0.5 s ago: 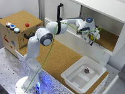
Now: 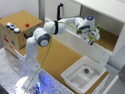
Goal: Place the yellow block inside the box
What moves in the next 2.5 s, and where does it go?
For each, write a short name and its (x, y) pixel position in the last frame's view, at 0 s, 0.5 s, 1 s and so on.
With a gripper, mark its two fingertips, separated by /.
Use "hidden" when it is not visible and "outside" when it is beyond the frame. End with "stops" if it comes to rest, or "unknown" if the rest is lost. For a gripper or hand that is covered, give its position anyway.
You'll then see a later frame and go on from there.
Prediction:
yellow block: (91, 38) hidden hidden (83, 62) (83, 67) (83, 68)
gripper: (93, 38)/(91, 36) (92, 44)/(90, 42) (89, 53)/(87, 51) (86, 61)/(84, 59) (86, 66)/(84, 64) (87, 60)/(83, 57)

